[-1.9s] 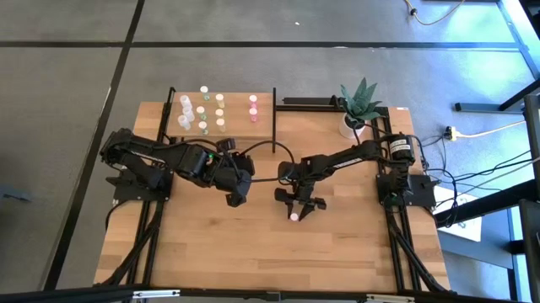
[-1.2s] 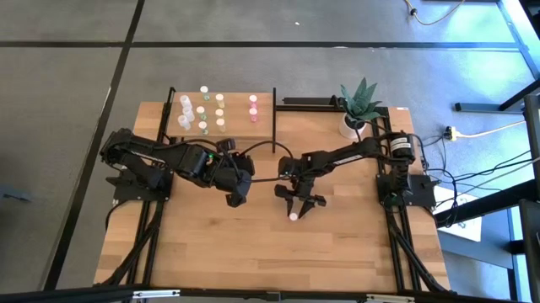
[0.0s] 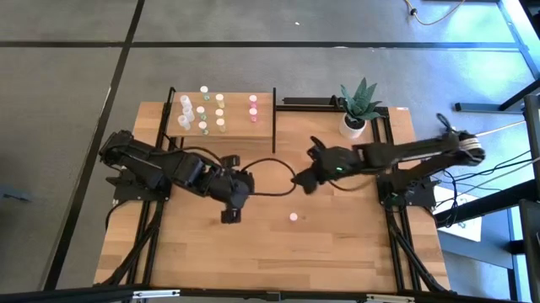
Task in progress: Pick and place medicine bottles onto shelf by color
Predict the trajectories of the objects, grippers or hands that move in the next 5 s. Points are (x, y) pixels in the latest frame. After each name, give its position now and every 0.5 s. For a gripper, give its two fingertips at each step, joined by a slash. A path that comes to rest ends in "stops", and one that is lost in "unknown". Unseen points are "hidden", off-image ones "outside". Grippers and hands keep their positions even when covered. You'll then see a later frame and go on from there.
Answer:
robot's left gripper: (244, 186)/(245, 196) (274, 193)/(273, 203) (293, 207)/(291, 216) (295, 211)/(293, 219) stops
robot's right gripper: (290, 180)/(296, 176) (317, 202)/(314, 189) (333, 205)/(327, 191) stops

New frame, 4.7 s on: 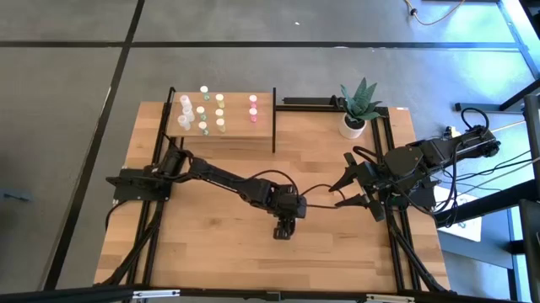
robot's left gripper: (294, 210)/(293, 224) (296, 210)/(295, 223) (296, 212)/(296, 219) (292, 212)/(292, 217) (291, 201)/(291, 207) (278, 169)/(281, 175) (261, 136)/(266, 140) (256, 126)/(261, 129) (251, 120)/(256, 123) stops
robot's right gripper: (335, 205)/(329, 192) (335, 205)/(329, 192) (335, 205)/(329, 192) (335, 205)/(329, 192) (334, 205)/(328, 191) (335, 203)/(330, 190) (327, 180)/(328, 167) stops

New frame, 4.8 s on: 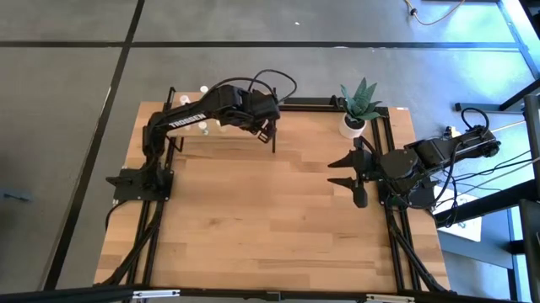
robot's left gripper: (250, 120)/(255, 123) (240, 122)/(245, 125) (251, 124)/(256, 127) (250, 123)/(255, 126) (252, 123)/(256, 127) (251, 123)/(257, 127) (250, 122)/(257, 127) (248, 120)/(255, 125) (247, 118)/(254, 123) (235, 111)/(241, 116) (196, 123)/(196, 123)

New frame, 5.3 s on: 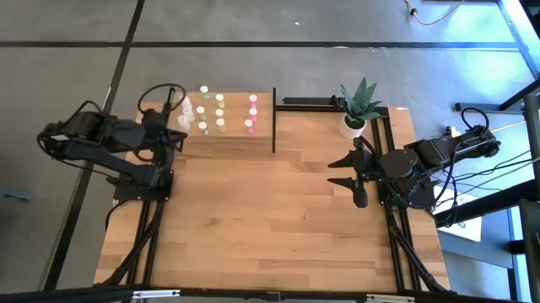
robot's left gripper: (188, 134)/(188, 134) (190, 144)/(190, 144) (195, 150)/(195, 150) (206, 159)/(206, 159) (211, 167)/(211, 167) stops
robot's right gripper: (327, 180)/(328, 167) (327, 180)/(327, 167) (332, 174)/(332, 166) (357, 158)/(357, 158) (374, 158)/(373, 158) (371, 167)/(371, 167) (350, 181)/(350, 181) (343, 182)/(343, 181) stops

